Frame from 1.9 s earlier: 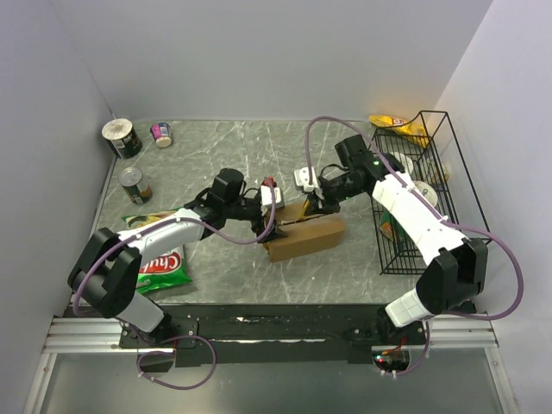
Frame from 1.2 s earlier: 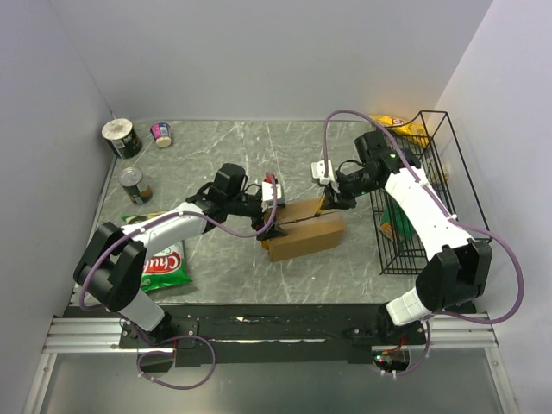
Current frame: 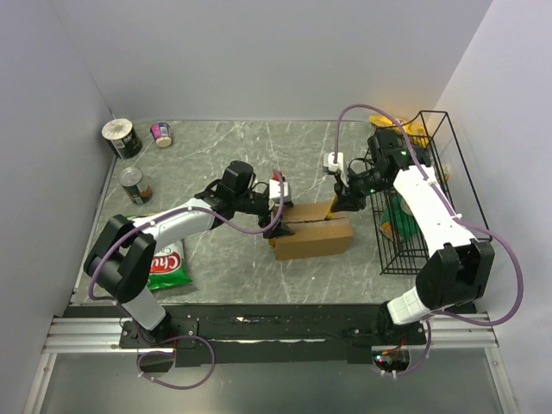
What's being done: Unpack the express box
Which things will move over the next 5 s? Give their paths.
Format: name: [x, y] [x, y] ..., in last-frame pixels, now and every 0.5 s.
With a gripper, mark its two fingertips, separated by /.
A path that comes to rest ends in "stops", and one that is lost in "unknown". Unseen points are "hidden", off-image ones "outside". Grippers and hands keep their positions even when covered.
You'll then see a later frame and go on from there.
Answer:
brown cardboard box: [310, 231] [314, 232] [318, 232] [324, 234] [332, 237] [324, 235] [311, 233] [297, 230] stops
yellow utility knife: [335, 200] [340, 202] [346, 204] [355, 209] [364, 214] [353, 213] [335, 210] [318, 206] [326, 205] [331, 212] [332, 212]
robot's left gripper: [291, 206]/[293, 233] [294, 206]/[295, 233] [296, 205]/[298, 231] [298, 205]/[299, 230] [294, 203]/[296, 230] [265, 199]/[271, 223] [266, 194]/[270, 219] [296, 197]/[291, 221] [297, 201]/[292, 225] stops
robot's right gripper: [332, 210]/[333, 206] [335, 211]/[336, 207] [343, 213]/[343, 209] [351, 218]/[352, 214] [361, 225]/[363, 221] [338, 223]/[339, 218] [301, 209]/[301, 205] [307, 208]/[308, 204] [321, 213]/[323, 209] [324, 217]/[326, 213] [326, 218]/[327, 214]

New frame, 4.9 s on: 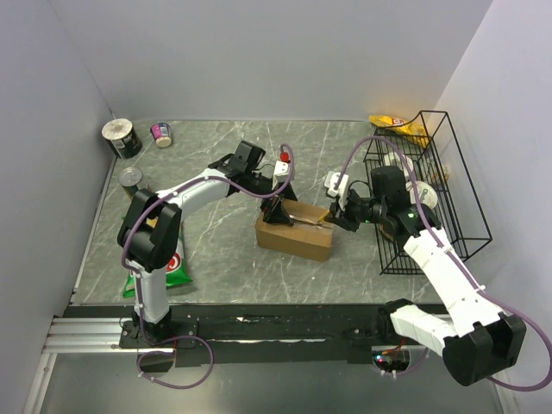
brown cardboard box: [295, 230] [296, 230] [299, 231] [302, 233] [311, 230] [304, 224] [304, 224] [277, 222] [265, 221] stops
yellow utility knife: [331, 212] [338, 213] [345, 215] [352, 217] [362, 207] [362, 197] [351, 208] [323, 191] [329, 166] [348, 170] [340, 182]
robot's left gripper: [297, 202]/[294, 224] [295, 202]/[293, 222] [292, 200]/[290, 219] [291, 202]/[290, 220] [288, 195]/[287, 213] [272, 175]/[275, 196] [227, 180]/[245, 193] [214, 182]/[233, 195] [251, 159]/[263, 180] [266, 177]/[274, 198] [270, 181]/[276, 203]
robot's right gripper: [325, 218]/[326, 213] [332, 220]/[333, 215] [339, 222]/[340, 217] [347, 226]/[349, 221] [359, 212]/[361, 208] [360, 196]/[364, 193] [350, 209]/[354, 207] [307, 194]/[310, 192] [328, 151]/[331, 150] [348, 167]/[352, 167] [340, 179]/[344, 179]

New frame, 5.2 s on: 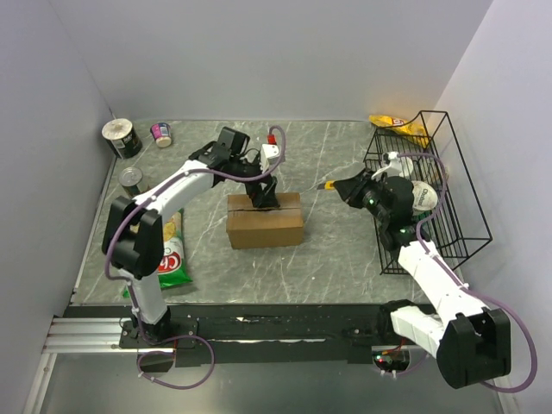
brown cardboard box: [265, 221] [265, 221] [261, 224] [255, 225] [255, 225] [255, 225] [255, 225] [255, 225] [254, 226] stops
yellow utility knife: [337, 185] [324, 190] [310, 184] [318, 177] [312, 183] [308, 185] [307, 185] [305, 185] [305, 185] [306, 186] [308, 191]
robot's left gripper: [274, 184]/[280, 205] [270, 180]/[278, 197] [259, 183]/[269, 199] [263, 184]/[271, 198] [265, 191]/[272, 202] stops
robot's right gripper: [335, 182]/[338, 183] [321, 188]/[324, 189] [308, 181]/[310, 182] [316, 175]/[319, 176] [310, 182]/[312, 183] [306, 182]/[308, 183] [304, 184]/[306, 185] [304, 183]/[305, 184] [301, 182]/[303, 184] [304, 184]/[305, 186] [305, 187]/[307, 188]

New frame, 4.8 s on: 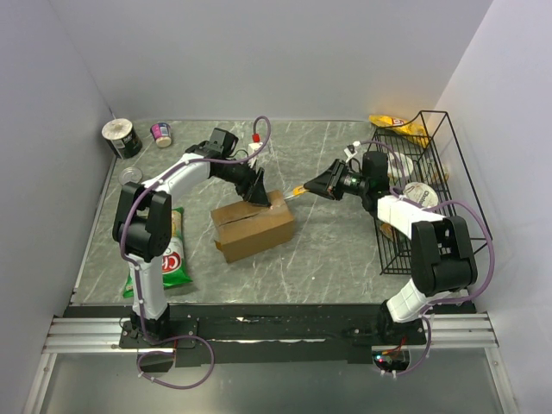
brown cardboard box: [253, 226] [249, 217] [241, 215] [233, 214] stops
yellow utility knife: [306, 187] [310, 195] [314, 183] [295, 172] [284, 166] [279, 168] [279, 167] [279, 171] [281, 176] [289, 172] [287, 170]
robot's left gripper: [265, 196]/[270, 204] [264, 193]/[270, 200] [256, 189]/[262, 195] [240, 187]/[247, 191] stops
robot's right gripper: [304, 186]/[306, 188] [308, 192]/[310, 194] [313, 184]/[315, 185] [291, 167]/[293, 168] [282, 165]/[283, 167] [277, 166]/[279, 168] [277, 166]/[279, 167] [277, 169]/[279, 171] [279, 175]/[281, 176] [292, 176]/[294, 178] [283, 167]/[285, 170]

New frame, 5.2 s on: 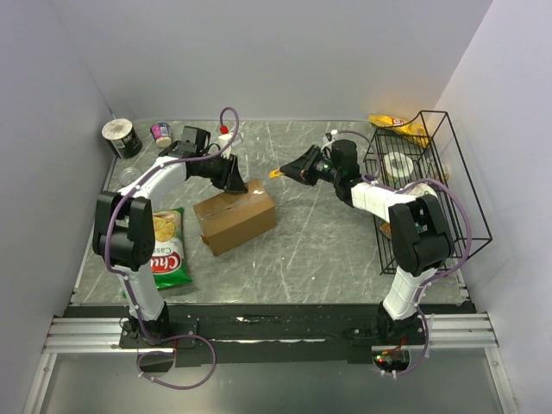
brown cardboard box: [235, 216] [235, 216] [237, 216] [238, 215] [236, 213] [236, 211] [236, 212] [233, 210] [238, 216] [249, 214] [263, 211]
yellow utility knife: [282, 171] [281, 174] [285, 178] [291, 184] [299, 194] [306, 196] [302, 181] [281, 178] [269, 160] [294, 181] [310, 207]
robot's left gripper: [244, 189]/[247, 190] [244, 188]/[247, 189] [246, 187]/[249, 189] [244, 186]/[247, 187] [243, 185]/[246, 186] [242, 181]/[246, 183] [226, 141]/[239, 149] [204, 200]/[210, 203] [209, 228]/[215, 234] [216, 243]/[218, 253] [252, 235]/[250, 248]
robot's right gripper: [281, 169]/[282, 171] [279, 173]/[280, 175] [284, 177]/[286, 179] [290, 181]/[291, 183] [295, 186]/[297, 187] [304, 194]/[307, 195] [304, 190]/[307, 188] [279, 182]/[281, 180] [262, 160]/[265, 158] [296, 190]/[299, 187] [308, 207]/[310, 205]

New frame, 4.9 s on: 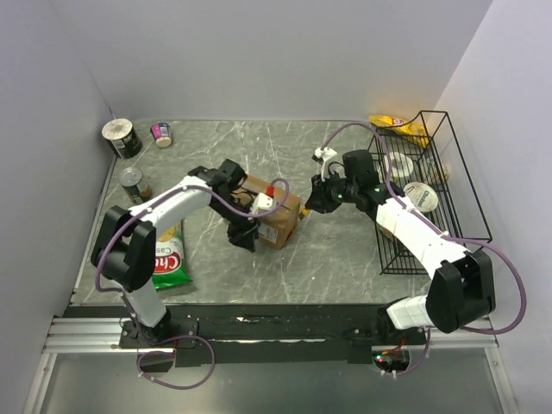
brown cardboard box: [263, 211] [259, 209] [240, 205] [228, 204] stops
yellow utility knife: [310, 206] [309, 206] [283, 181] [278, 160] [291, 146] [279, 155] [278, 159] stops
robot's left gripper: [257, 237]/[255, 250] [221, 184]/[229, 198] [212, 195]/[222, 201] [211, 163]/[221, 175] [222, 172]/[230, 177] [223, 173]/[231, 178] [224, 175]/[232, 179] stops
robot's right gripper: [306, 205]/[309, 203] [307, 209]/[310, 206] [274, 178]/[276, 176] [286, 161]/[289, 160] [289, 143]/[291, 143] [278, 154]/[280, 155] [275, 158]/[278, 160] stops

